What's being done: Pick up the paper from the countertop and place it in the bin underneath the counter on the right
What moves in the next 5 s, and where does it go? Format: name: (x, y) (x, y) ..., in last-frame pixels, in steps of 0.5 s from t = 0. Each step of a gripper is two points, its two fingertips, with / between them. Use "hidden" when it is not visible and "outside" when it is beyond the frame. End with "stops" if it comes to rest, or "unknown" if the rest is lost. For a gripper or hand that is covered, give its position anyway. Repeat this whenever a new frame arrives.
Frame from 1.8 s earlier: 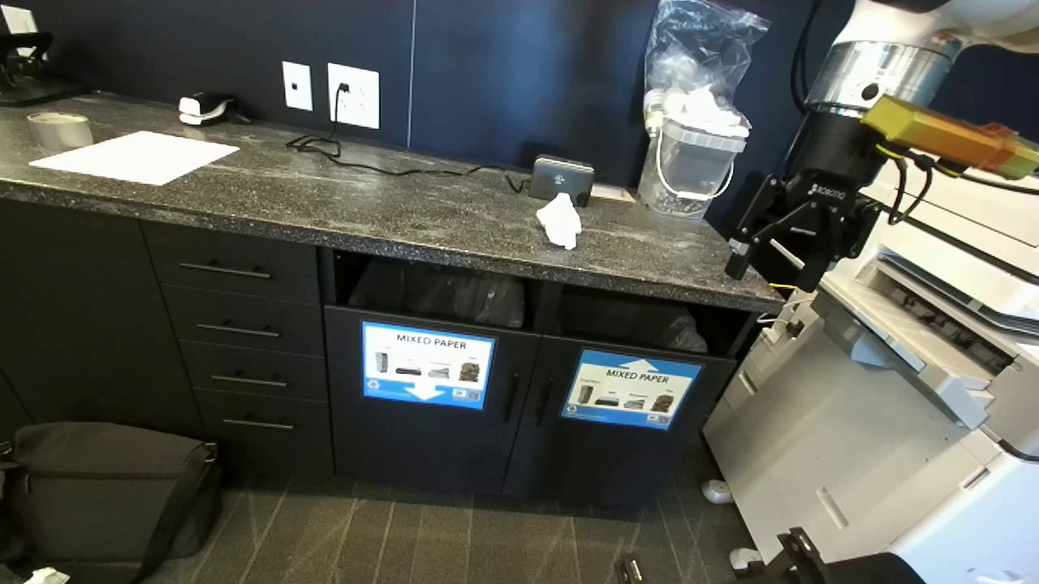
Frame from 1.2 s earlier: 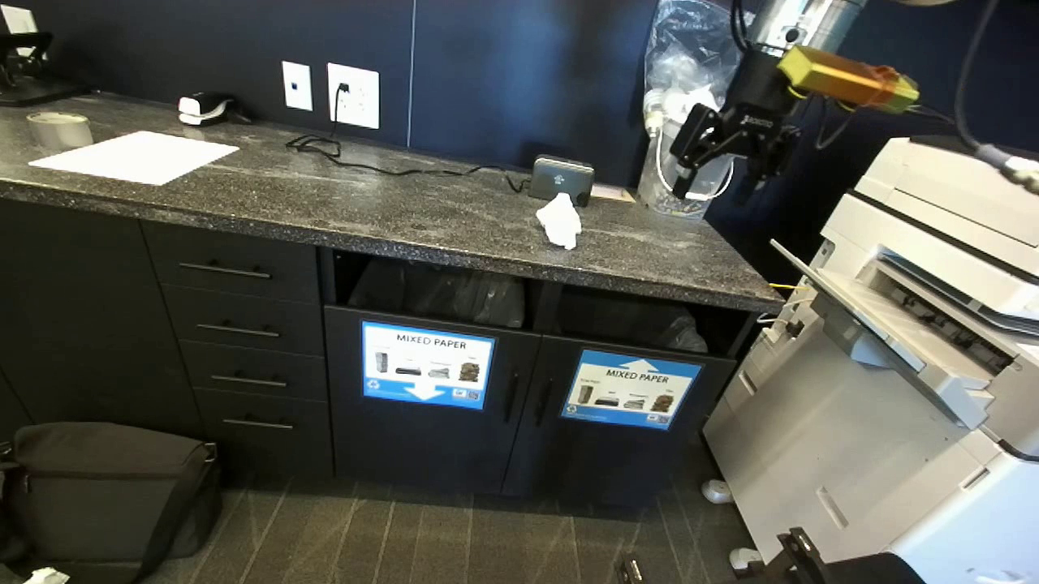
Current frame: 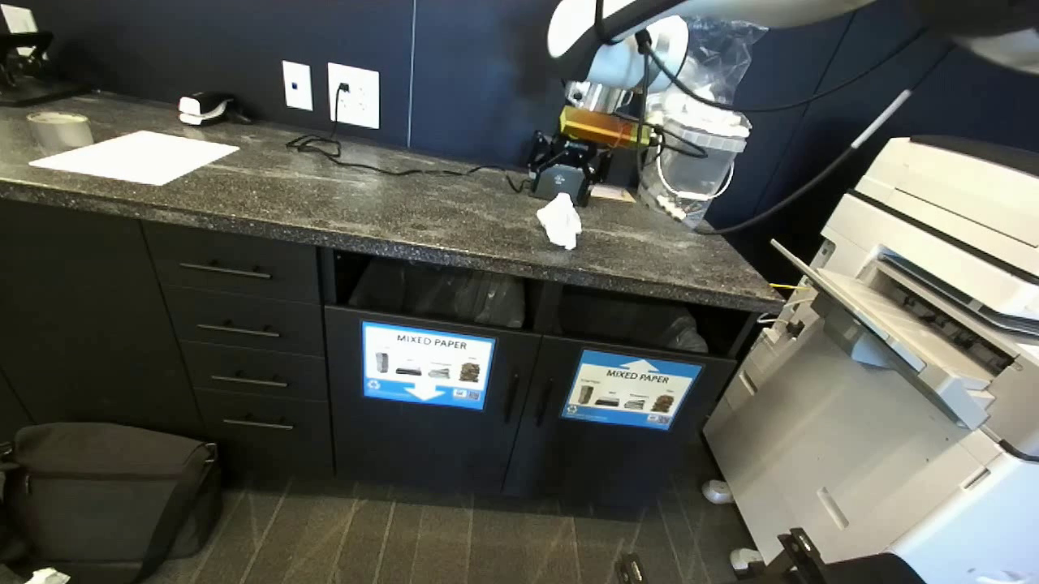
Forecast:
crumpled white paper: (560, 221) (560, 221) (559, 221) (553, 222) (552, 225) (560, 234) (570, 245) (581, 256) (582, 296) (584, 341) (608, 385)
gripper: (579, 198)/(536, 190) (576, 216)/(536, 208) (578, 224)/(537, 216) (566, 230)/(546, 226) (564, 230)/(558, 229) (566, 232)/(561, 232) (582, 228)/(577, 228) (590, 263)/(585, 264) (591, 308)/(586, 309) (585, 350)/(580, 350) (622, 396)/(616, 398)

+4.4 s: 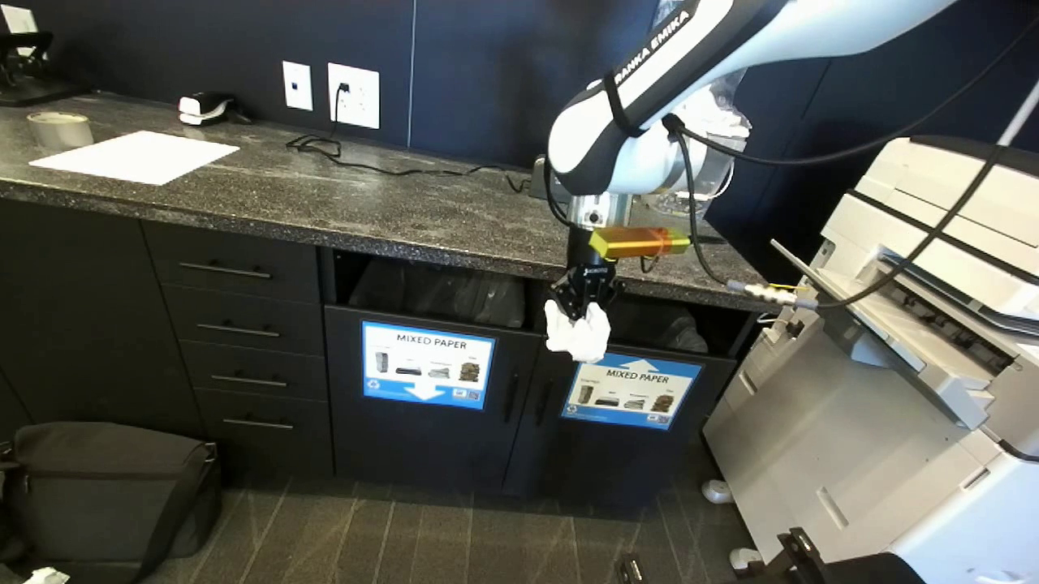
crumpled white paper: (578, 331) (607, 383) (604, 377) (599, 367) (601, 357) (615, 349) hidden hidden (640, 308) (634, 305) (627, 303)
gripper: (584, 339)/(579, 340) (610, 391)/(605, 392) (657, 363)/(652, 364) (629, 352)/(624, 352) (601, 366)/(596, 366) (616, 367)/(611, 367) (635, 354)/(630, 355) (641, 333)/(637, 334) (644, 314)/(640, 315) (639, 309)/(635, 310) (634, 308)/(630, 309)

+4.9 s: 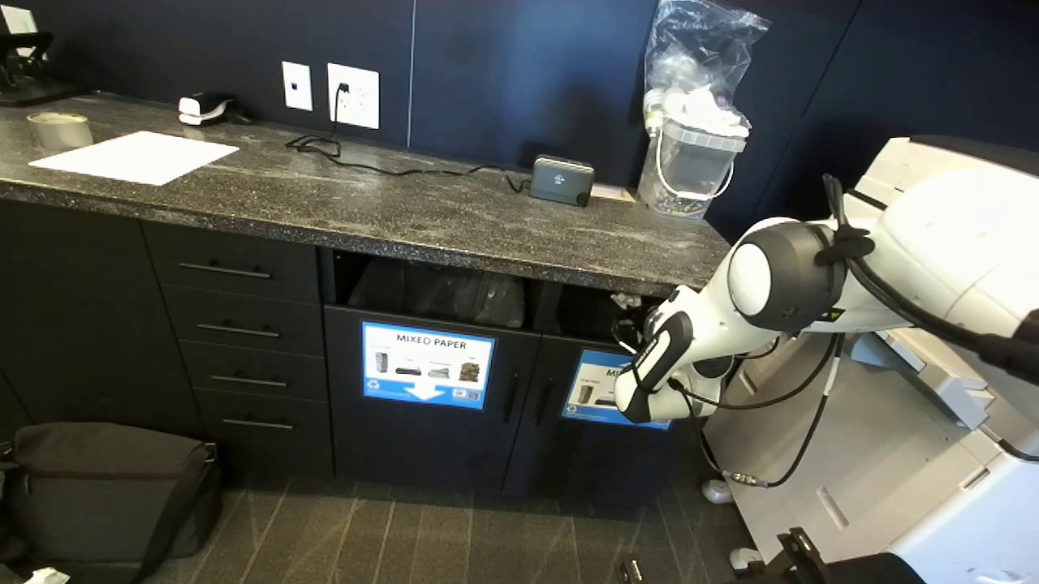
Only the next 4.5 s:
gripper: (634, 308)/(630, 309) (635, 309)/(620, 312) (645, 311)/(612, 317) (643, 319)/(609, 324) (645, 327)/(609, 332) (646, 312)/(609, 318) (659, 315)/(620, 322) (678, 335)/(637, 343) (700, 358)/(655, 366) (731, 363)/(683, 370)

